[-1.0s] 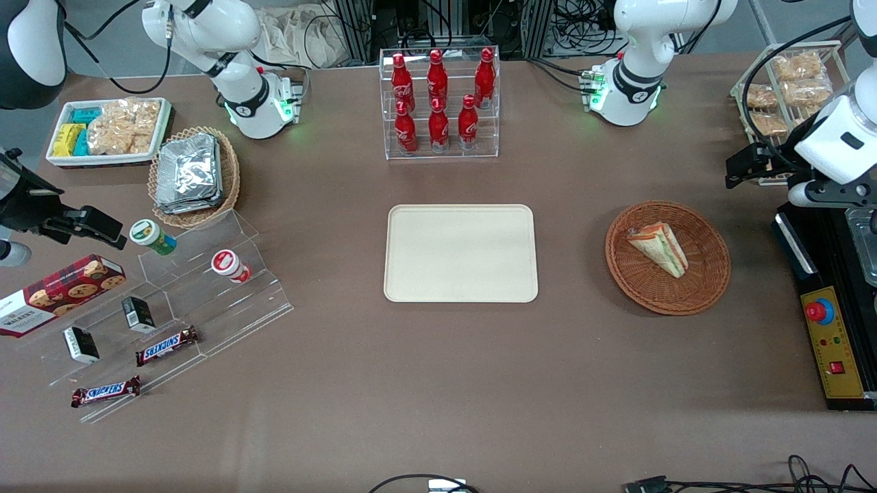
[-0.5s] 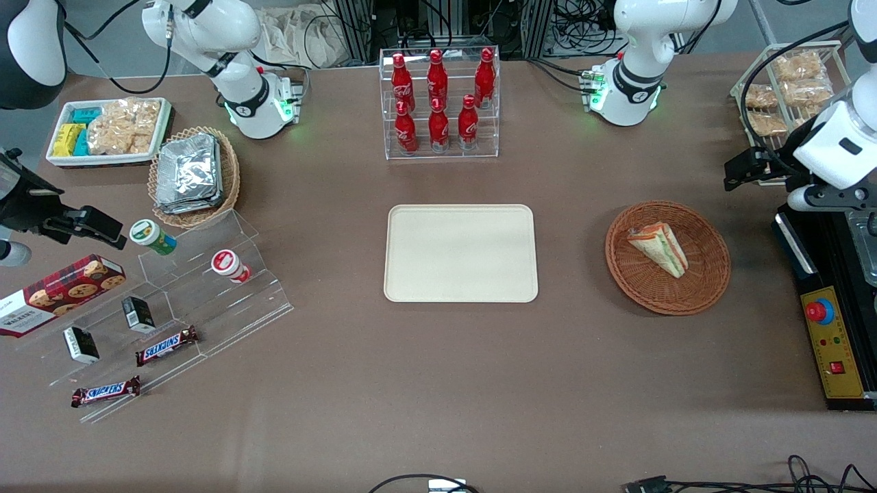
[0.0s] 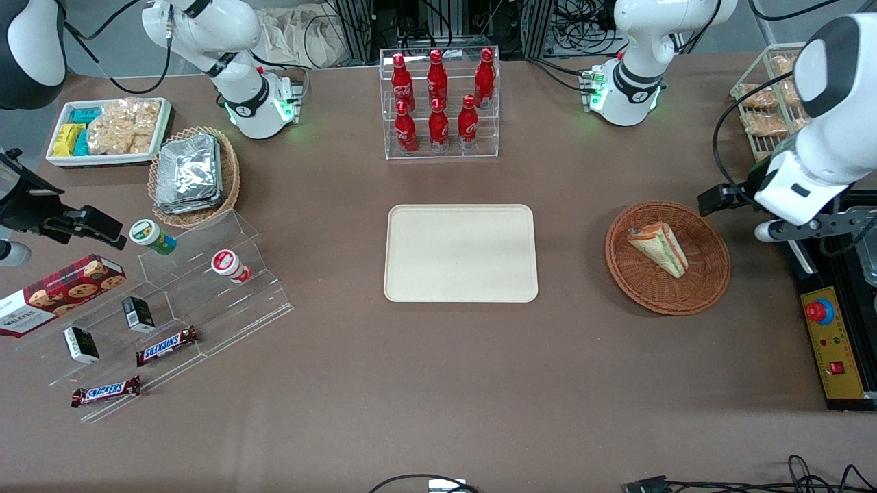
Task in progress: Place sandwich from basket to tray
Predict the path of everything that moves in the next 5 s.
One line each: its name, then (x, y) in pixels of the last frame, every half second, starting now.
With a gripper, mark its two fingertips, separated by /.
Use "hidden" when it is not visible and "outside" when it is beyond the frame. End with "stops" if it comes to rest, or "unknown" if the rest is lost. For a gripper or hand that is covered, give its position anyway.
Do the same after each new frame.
wrapped triangular sandwich: (660, 248) (660, 248) (660, 248) (660, 248) (660, 248) (660, 248) (660, 248) (664, 252) (681, 248) (654, 253) (601, 253)
gripper: (703, 212)/(752, 206) (679, 230)/(719, 216) (667, 238)/(702, 222) (656, 241)/(687, 225) (649, 245)/(678, 229) (644, 247)/(672, 230) (648, 247)/(665, 236) (657, 246)/(667, 240) (674, 239)/(686, 234) (646, 237)/(658, 235) (595, 233)/(604, 233)

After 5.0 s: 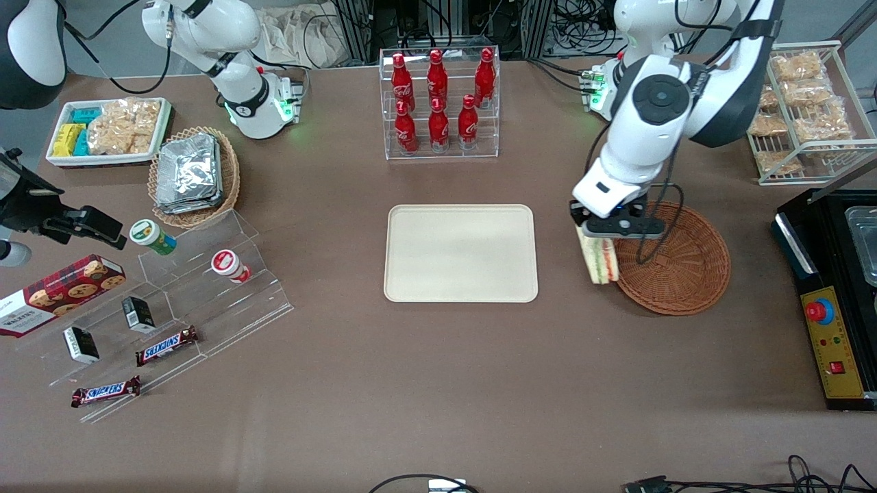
wrapped triangular sandwich: (598, 253) (562, 253) (526, 252) (510, 254) stops
gripper: (591, 233)/(600, 233) (536, 221)/(545, 222) (515, 226)/(523, 228) (506, 236)/(513, 238) (501, 239)/(508, 240) (491, 237)/(518, 242) (497, 258)/(536, 259) (529, 283)/(571, 277) (545, 294)/(587, 284) (572, 294)/(616, 283) (655, 254)/(705, 250)

